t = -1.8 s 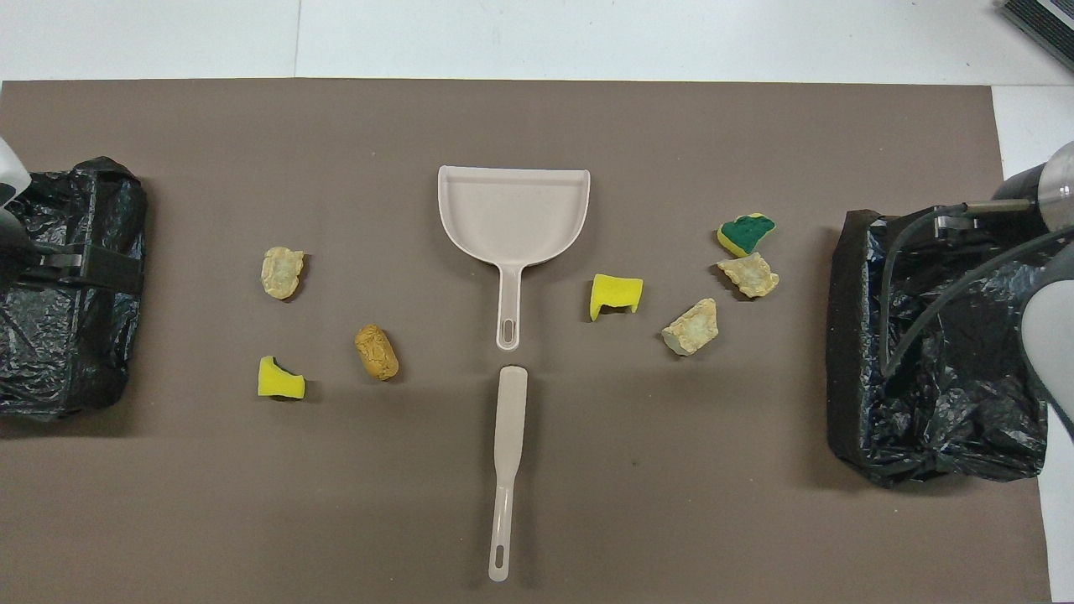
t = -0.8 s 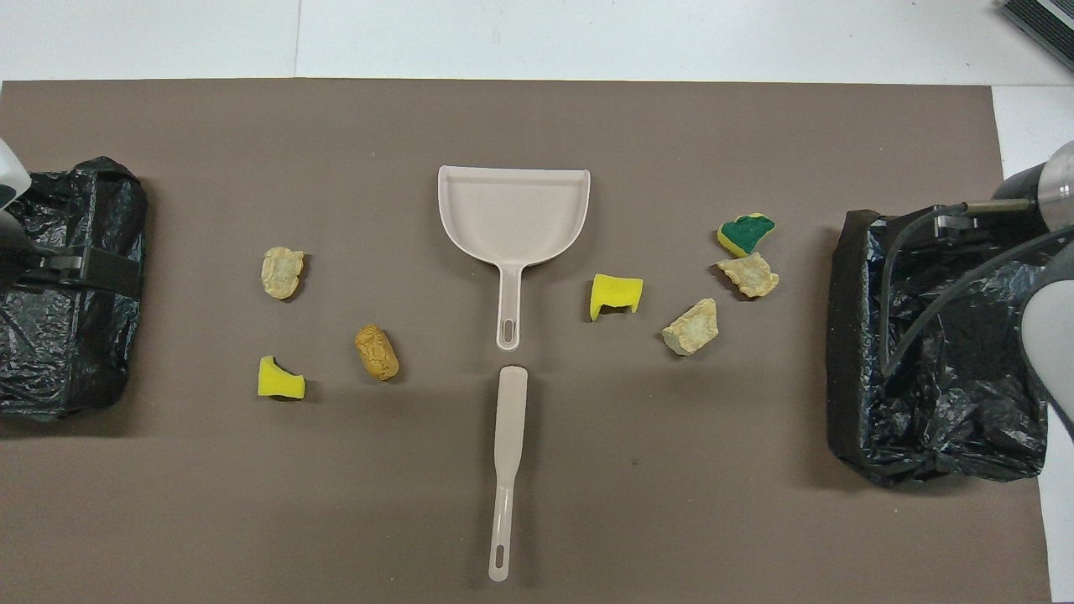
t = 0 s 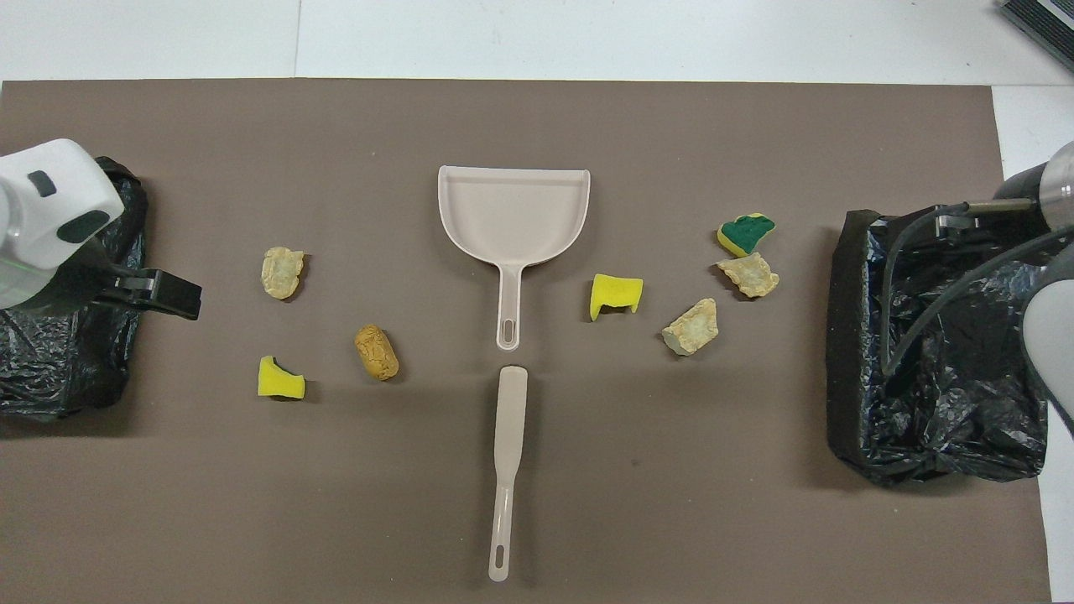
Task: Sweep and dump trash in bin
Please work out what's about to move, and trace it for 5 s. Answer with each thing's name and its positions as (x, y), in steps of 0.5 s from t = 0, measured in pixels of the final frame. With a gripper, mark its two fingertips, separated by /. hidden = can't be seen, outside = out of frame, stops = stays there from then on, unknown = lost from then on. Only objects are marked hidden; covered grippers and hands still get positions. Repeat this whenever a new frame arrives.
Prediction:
beige dustpan: (512, 232) (512, 232) (512, 232) (512, 232) (512, 232) (512, 232) (512, 232) (512, 232) (503, 234) (537, 218) (554, 219)
beige hand brush: (507, 466) (507, 466) (507, 466) (507, 466) (507, 466) (507, 466) (507, 466) (507, 466) (507, 466) (490, 468) (413, 435)
robot's left gripper: (199, 309)/(114, 300) (328, 341)/(252, 327) (461, 411)/(391, 396) (534, 485)/(471, 468) (534, 531)/(474, 513) (524, 528)/(485, 516) (523, 523)/(486, 513) (525, 518)/(489, 509) (519, 500)/(501, 496) (503, 499)/(485, 496) (434, 483)/(414, 485)
robot's right gripper: (985, 248)/(894, 247) (971, 243)/(880, 243) (803, 235)/(722, 243) (631, 214)/(559, 222) (620, 216)/(549, 225) (562, 265)/(501, 281) (552, 262)/(491, 278) (543, 292)/(485, 305) (510, 325)/(487, 326) (553, 271)/(528, 272) (607, 244)/(583, 251)

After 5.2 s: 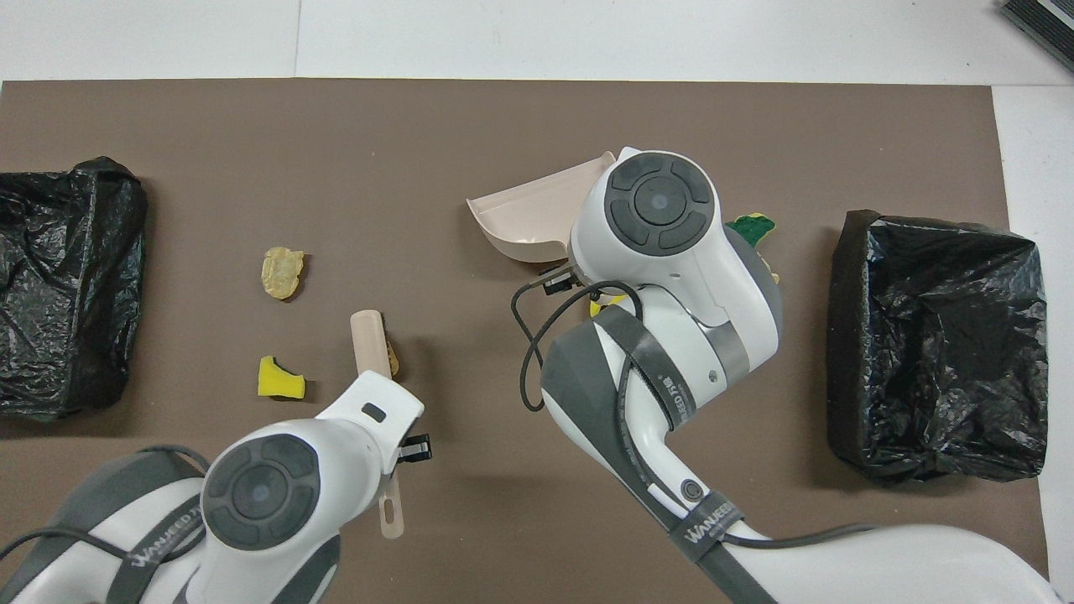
beige dustpan: (555, 223) (551, 223) (549, 231) (551, 238) (554, 246) (557, 253) (559, 253) (549, 263) (549, 290) stops
beige hand brush: (378, 418) (293, 367) (252, 341) (251, 332) (264, 330) (277, 327) (229, 381) (207, 434) (292, 427) (326, 412) (333, 396)
pale croissant piece: (282, 272) (282, 272) (282, 272) (312, 281) (354, 295) (397, 308) stops
yellow sponge wedge: (279, 381) hidden (279, 381) (279, 381) (279, 381) (279, 381) (279, 381) (279, 381) (321, 370) (348, 360) (356, 352)
robot's left gripper: (399, 451)/(379, 455) (310, 396)/(291, 401) (256, 370)/(237, 375) (268, 358)/(250, 360) (312, 376)/(297, 367) (271, 360)/(254, 353) (238, 410)/(217, 415) (222, 459)/(202, 467) (313, 451)/(294, 458) (347, 437)/(329, 444) (352, 420)/(335, 427)
robot's right gripper: (602, 266)/(579, 274) (634, 251)/(620, 269) (652, 235)/(646, 256) (659, 244)/(656, 265) (664, 252)/(661, 285) (661, 257)/(659, 281) (670, 246)/(667, 275) (658, 254)/(658, 275) stops

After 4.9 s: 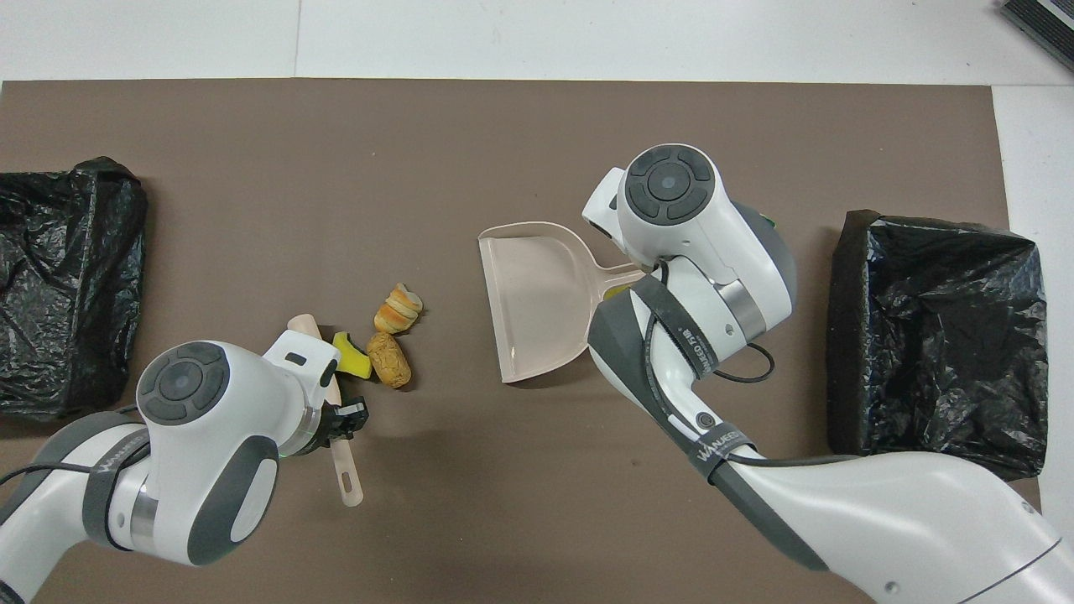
beige dustpan: (552, 297) (555, 294) (559, 288) (546, 284) (522, 281) (526, 287) (531, 296) (539, 300) (546, 297) stops
beige hand brush: (327, 406) (352, 365) (359, 357) (355, 357) (352, 357) (378, 362) (422, 369) (455, 361) (469, 351) (428, 329) (463, 324)
pale croissant piece: (398, 309) (413, 296) (420, 292) (420, 292) (421, 292) (429, 291) (437, 290) (464, 283) (482, 263) (484, 257) (491, 253)
yellow sponge wedge: (349, 357) (376, 335) (383, 329) (381, 329) (382, 330) (404, 334) (446, 340) (482, 326) (499, 312) (479, 304) (495, 298)
brown nugget: (389, 359) (402, 354) (406, 354) (406, 354) (408, 355) (427, 358) (453, 365) (496, 361) (520, 350) (511, 340) (519, 338)
robot's left gripper: (348, 429)/(331, 436) (376, 388)/(360, 395) (382, 383)/(365, 389) (374, 383)/(357, 389) (366, 384)/(349, 388) (384, 389)/(368, 393) (440, 403)/(424, 406) (493, 382)/(477, 385) (522, 382)/(505, 386) (439, 356)/(423, 362) (471, 352)/(455, 357)
robot's right gripper: (659, 256)/(663, 277) (662, 255)/(666, 276) (670, 252)/(675, 273) (653, 259)/(654, 280) (629, 273)/(627, 295) (634, 278)/(633, 300) (637, 277)/(637, 299) (645, 274)/(646, 296) (655, 269)/(657, 291) stops

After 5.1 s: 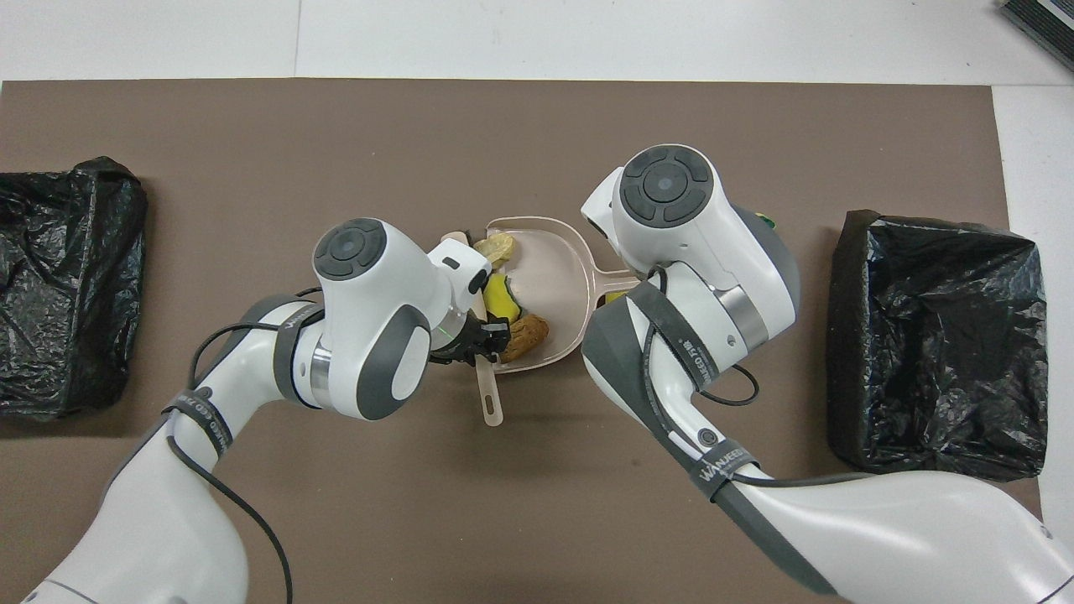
beige dustpan: (550, 292) (550, 292) (556, 289) (575, 275) (682, 240) (860, 245) (1007, 300) (1004, 320) (1002, 322) (984, 306) (935, 270)
beige hand brush: (473, 324) (508, 325) (440, 314) (394, 335) (411, 357) (474, 442) stops
pale croissant piece: (493, 252) (544, 250) (549, 249) (565, 232) (661, 190) (834, 193) (990, 253) (959, 273) (913, 280) (894, 284) hidden
yellow sponge wedge: (500, 297) (550, 299) (558, 297) (575, 283) (674, 251) (845, 256) (1004, 308) (980, 334) (944, 331) (920, 345) hidden
brown nugget: (522, 337) (553, 340) (555, 341) (572, 327) (671, 300) (842, 310) (999, 360) (957, 377) (891, 357) (886, 356) hidden
robot's left gripper: (491, 354)/(476, 357) (530, 358)/(513, 361) (452, 339)/(435, 344) (401, 370)/(382, 374) (420, 384)/(402, 388) (494, 474)/(476, 477) (488, 474)/(455, 480) (481, 401)/(418, 418) (368, 313)/(301, 333) (210, 302)/(136, 305) (199, 302)/(123, 302)
robot's right gripper: (659, 266)/(661, 288) (661, 265)/(662, 287) (666, 264)/(667, 286) (685, 256)/(686, 278) (811, 216)/(813, 241) (1006, 234)/(1007, 261) outside outside outside outside outside

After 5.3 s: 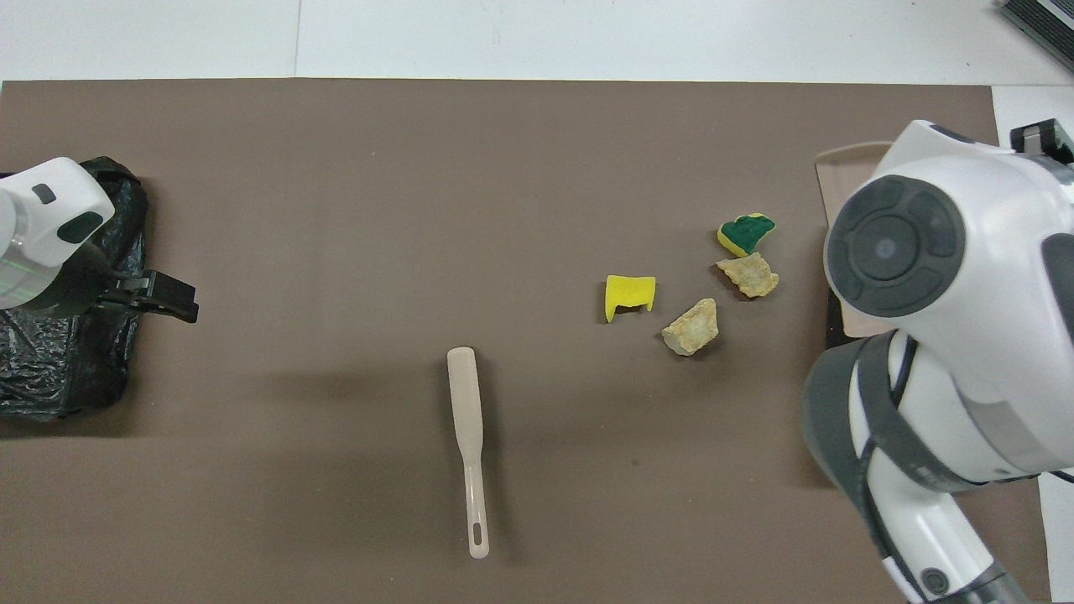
beige dustpan: (898, 243) (808, 158) (703, 115) (602, 146) (511, 177) (469, 208) (453, 225) stops
robot's left gripper: (188, 312)/(113, 314) (161, 304)/(82, 307) (150, 294)/(69, 291) (127, 280)/(41, 274) (120, 290)/(31, 282) (110, 300)/(19, 291) (92, 300)/outside (112, 297)/(19, 285) (232, 261)/(156, 250) (312, 243)/(244, 230) (341, 236)/(276, 229)
robot's right gripper: outside (945, 149)/(936, 185) (791, 210)/(764, 228) (633, 240)/(607, 247) (519, 279)/(497, 281) (472, 303)/(451, 303) (462, 313)/(435, 311) (489, 318)/(434, 313) (496, 420)/(429, 424) (496, 532)/(430, 542) (510, 546)/(465, 552)

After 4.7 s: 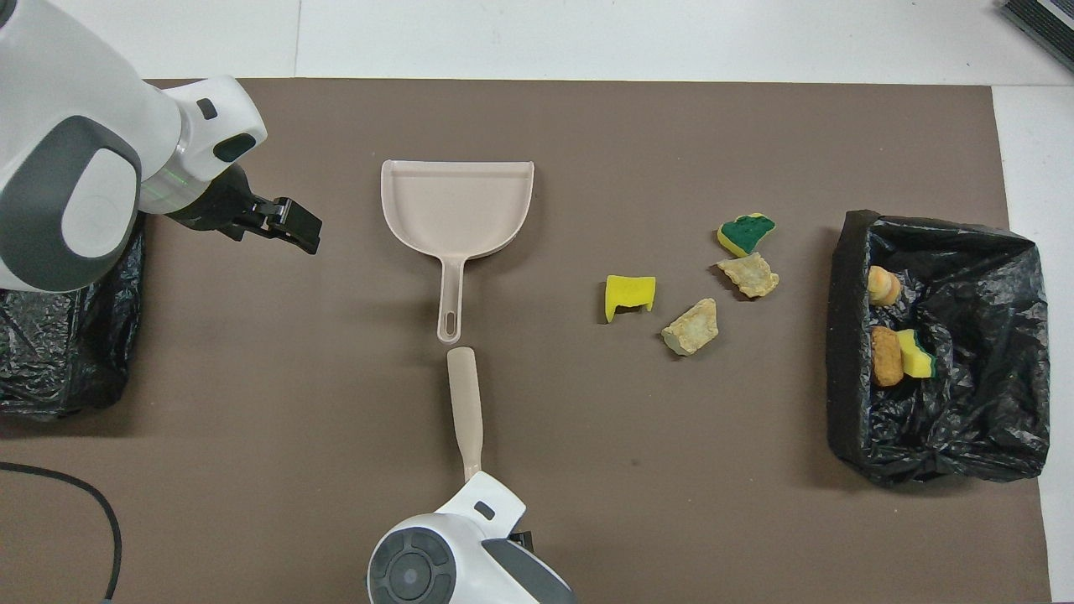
beige dustpan: (456, 226) (456, 226) (456, 226) (456, 226) (455, 224) (477, 213) (480, 224) (463, 275) (485, 314) (500, 325) (516, 325)
beige hand brush: (468, 446) (468, 446) (467, 446) (526, 423) (644, 413) (737, 358) (770, 345) (782, 292) (810, 261) (759, 282) (598, 328)
notched yellow sponge piece: (629, 294) (629, 294) (629, 294) (629, 294) (629, 294) (629, 294) (629, 294) (629, 294) (629, 294) (629, 294) (550, 314)
green and yellow sponge piece: (745, 233) (745, 233) (745, 233) (745, 233) (745, 233) (745, 233) (745, 233) (745, 233) (745, 233) (705, 243) (561, 256)
rough pale bread chunk: (748, 275) (748, 275) (748, 275) (748, 275) (748, 275) (748, 275) (748, 275) (748, 275) (748, 275) (727, 284) hidden
robot's left gripper: (314, 243)/(246, 232) (415, 232)/(353, 229) (474, 276)/(411, 276) (466, 300)/(416, 301) (454, 302)/(433, 302) (437, 294)/(418, 285) (378, 298)/(369, 280) (374, 310)/(371, 289) (412, 345)/(408, 323) (422, 355)/(417, 333) (430, 361)/(425, 339)
robot's right gripper: (511, 544)/(447, 554) (496, 540)/(465, 544) (482, 532)/(462, 534) (540, 522)/(517, 522) (643, 518)/(620, 515) (729, 457)/(707, 451) (796, 422)/(774, 419) (817, 356)/(795, 359) (834, 329)/(814, 333) (761, 359)/(742, 363) (617, 410)/(597, 413)

